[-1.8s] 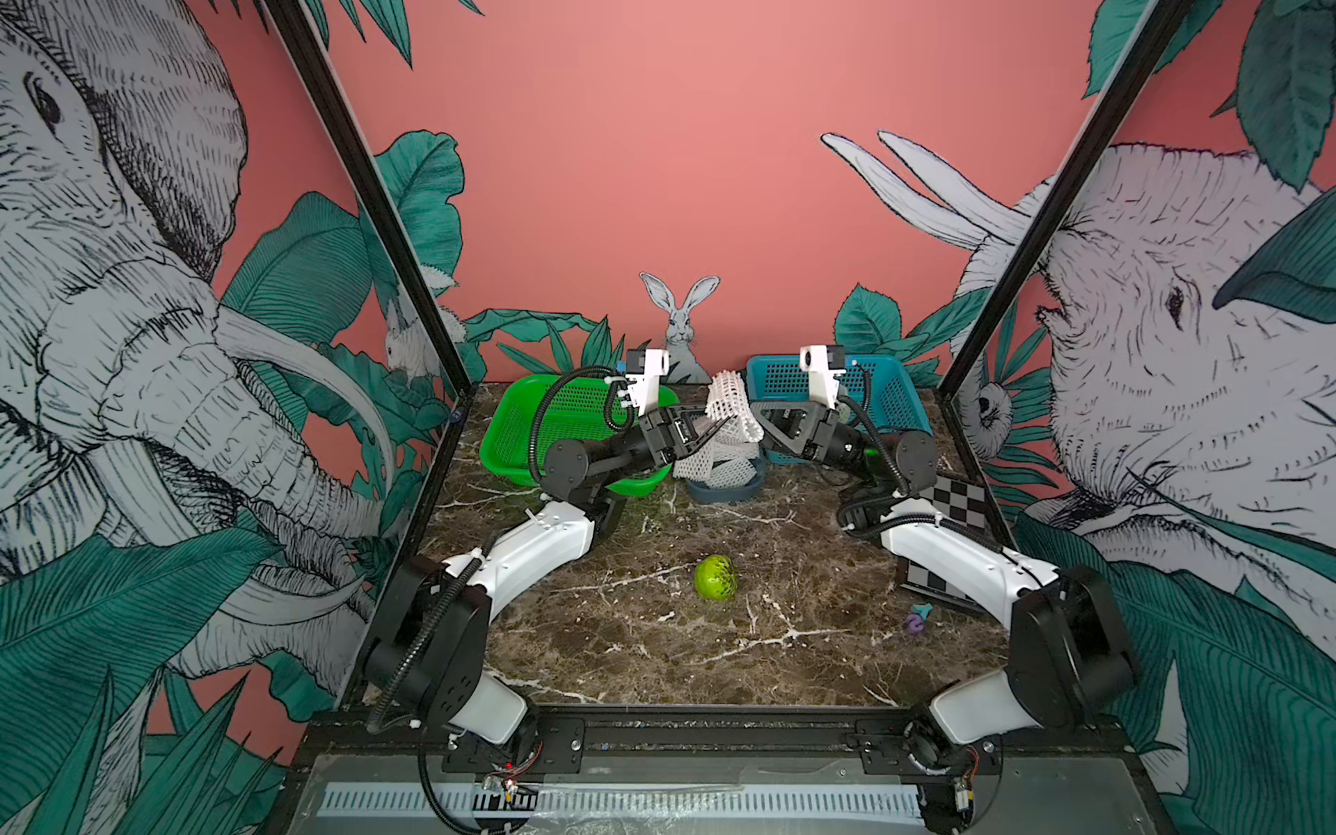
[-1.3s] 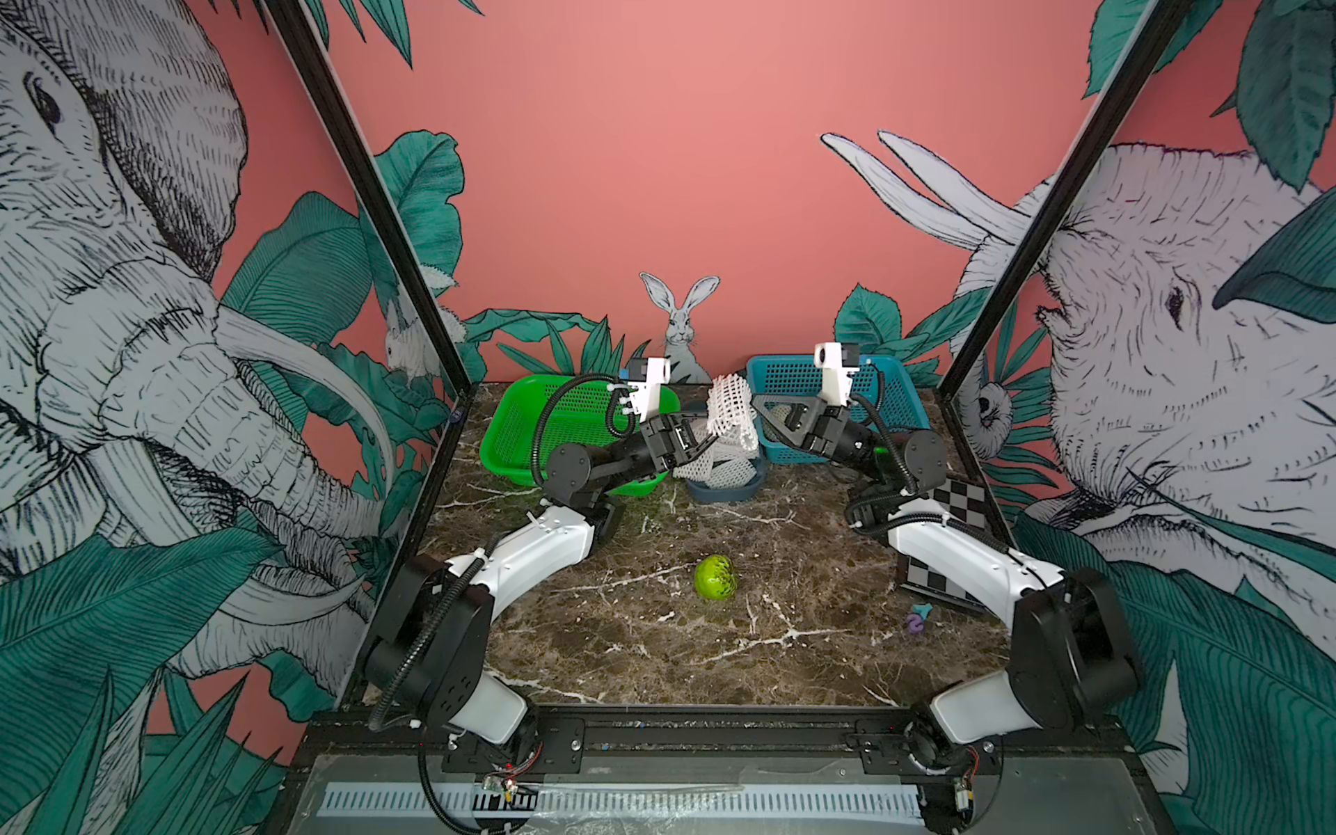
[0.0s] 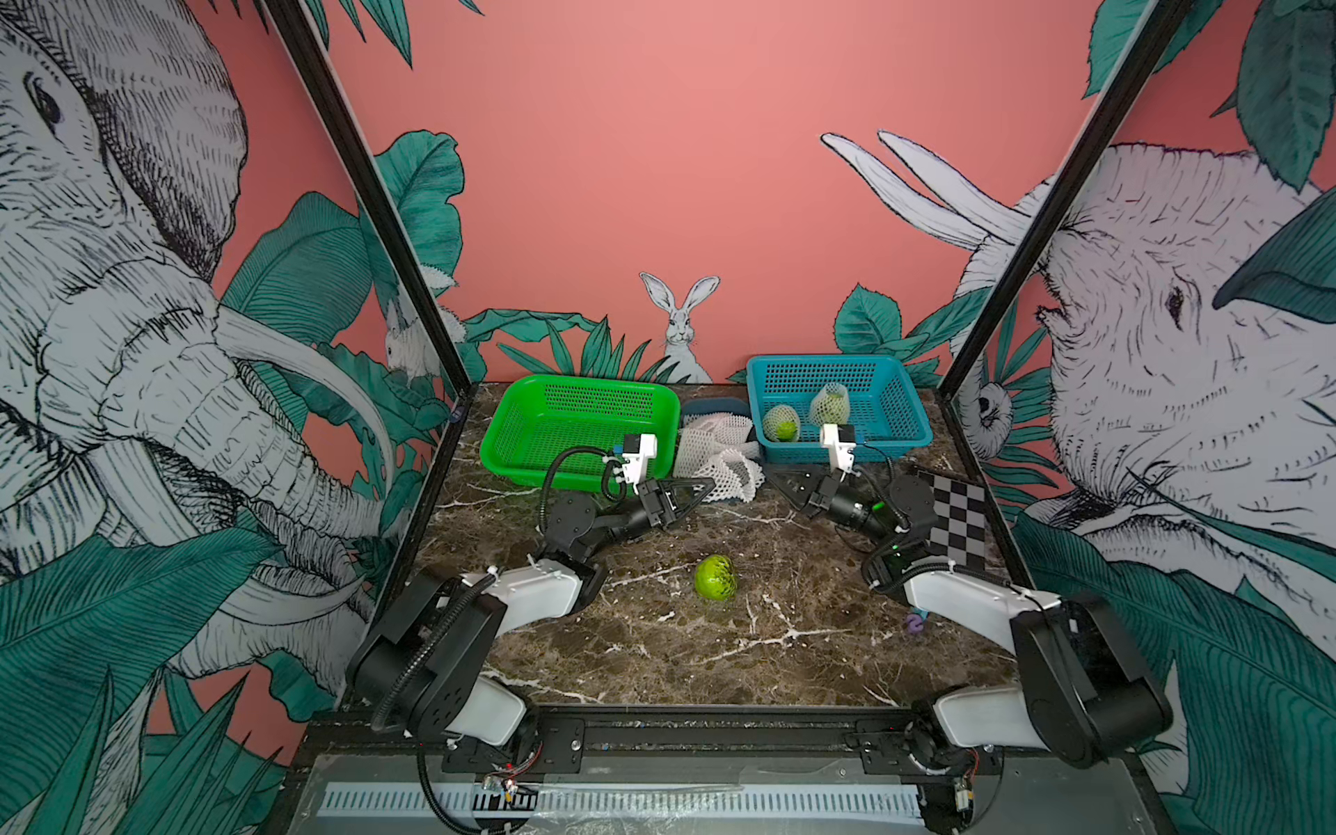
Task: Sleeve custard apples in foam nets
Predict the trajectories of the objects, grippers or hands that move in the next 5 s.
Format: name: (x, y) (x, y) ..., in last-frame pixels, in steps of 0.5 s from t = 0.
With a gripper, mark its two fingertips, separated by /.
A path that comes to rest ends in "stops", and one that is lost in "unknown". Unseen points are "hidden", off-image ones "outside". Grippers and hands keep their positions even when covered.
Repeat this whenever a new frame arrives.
white foam net: (729, 478) (724, 509) (724, 528) (722, 543) (721, 553) (720, 564) (720, 568) (720, 574) (721, 575) (723, 571) (723, 564)
left gripper: (712, 482)/(714, 486) (708, 511)/(710, 516) (706, 532)/(708, 536) (706, 549)/(708, 553) (705, 558)/(707, 563) (704, 568)/(706, 572) stops
right gripper: (764, 472)/(764, 478) (756, 507)/(756, 514) (749, 522)/(749, 528) (751, 541)/(751, 547) (749, 551)/(749, 557) (747, 562)/(747, 568) (745, 565)/(745, 572) (744, 571)/(744, 578) (746, 574)/(746, 580) (748, 572)/(748, 578) (748, 563)/(748, 569)

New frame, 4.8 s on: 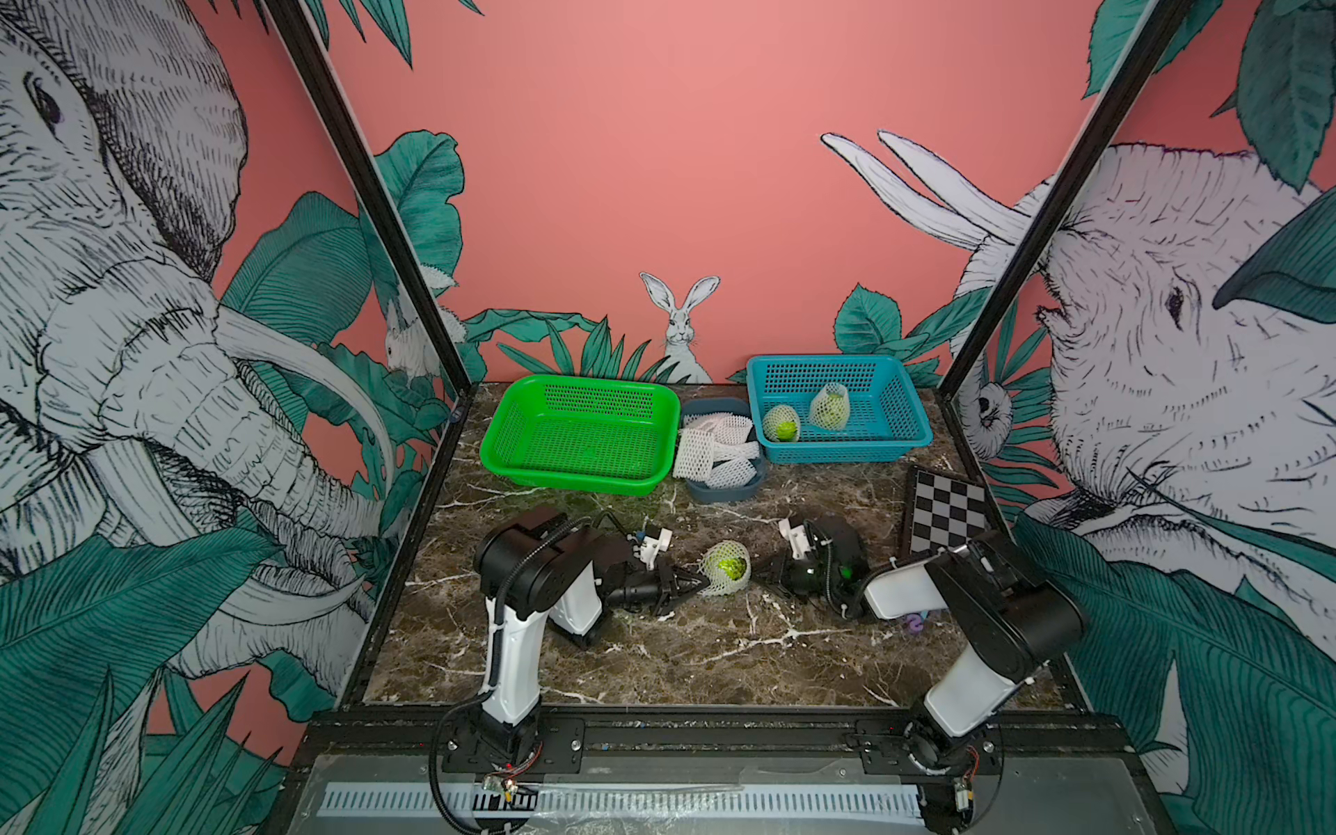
right gripper: (749, 570)/(749, 576) (745, 553)/(745, 559) (747, 549)/(747, 555) (741, 540)/(743, 554) (719, 545)/(726, 571) (704, 549)/(714, 580) (704, 549)/(714, 578) (701, 544)/(711, 569) (700, 541)/(710, 566) stops

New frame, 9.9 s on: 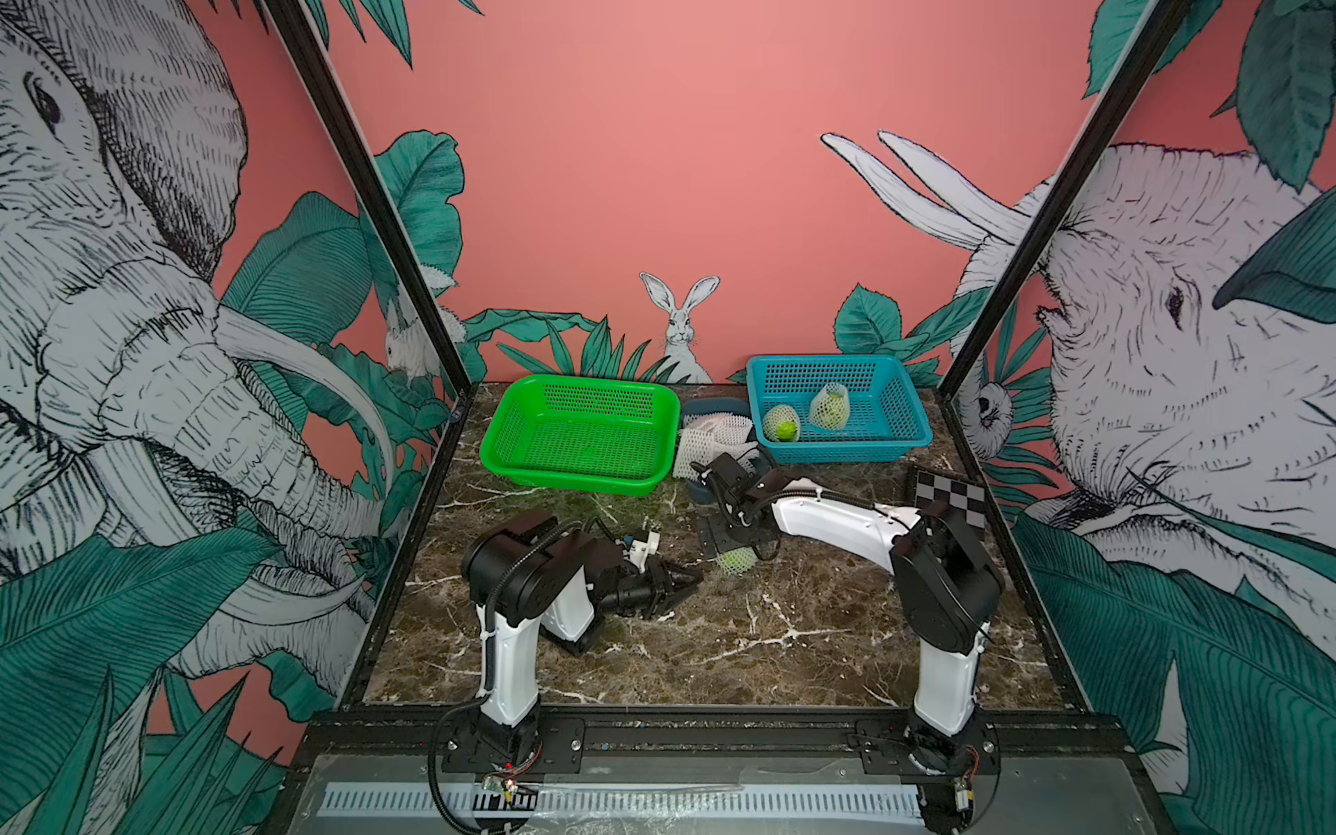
green custard apple: (735, 553) (737, 553) (736, 553) (735, 553) (739, 542) (751, 498) (779, 441) (810, 397) (821, 404) (816, 417) (816, 428)
white foam net: (735, 553) (737, 553) (736, 553) (735, 553) (739, 542) (750, 498) (778, 441) (810, 397) (821, 404) (816, 417) (816, 427)
left gripper: (704, 568)/(699, 584) (704, 568)/(699, 584) (702, 569)/(699, 586) (701, 570)/(699, 587) (702, 560)/(700, 577) (703, 512)/(701, 530) (704, 485)/(700, 503) stops
right gripper: (699, 528)/(714, 557) (699, 526)/(712, 557) (702, 530)/(716, 561) (706, 532)/(718, 564) (715, 524)/(724, 557) (732, 483)/(740, 512) (761, 428)/(769, 456) (794, 385)/(797, 414) (810, 390)/(808, 419) (805, 402)/(804, 429) (803, 409)/(805, 435)

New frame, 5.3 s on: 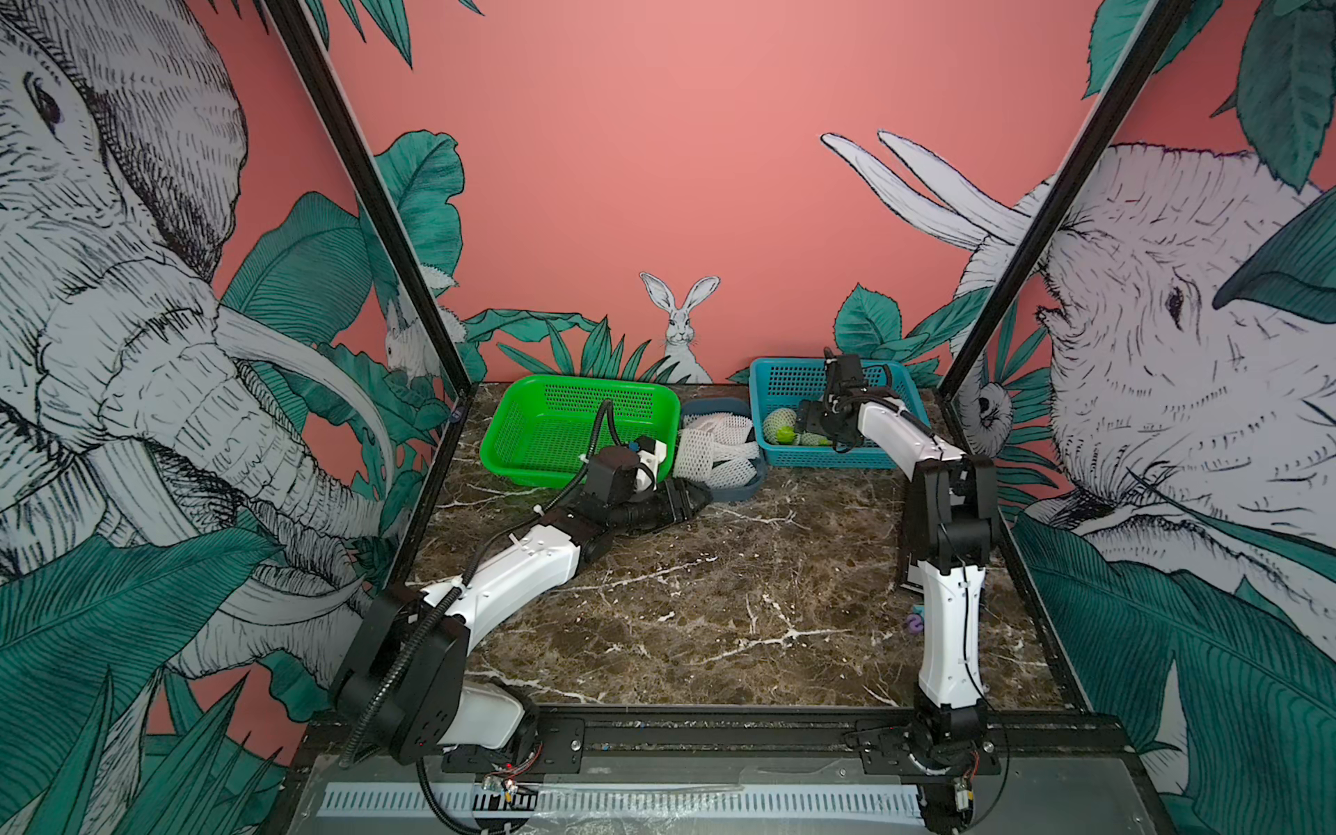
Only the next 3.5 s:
left gripper: (712, 484)/(710, 503) (711, 483)/(708, 502) (693, 477)/(692, 498) (628, 468)/(630, 499) (589, 470)/(594, 499) (564, 474)/(573, 501) (565, 500)/(578, 523) (564, 497)/(578, 520)
right gripper: (802, 413)/(806, 438) (805, 407)/(807, 432) (818, 419)/(814, 445) (825, 486)/(820, 517) (852, 500)/(842, 526) (869, 506)/(856, 529) (866, 515)/(852, 538) (875, 497)/(860, 520)

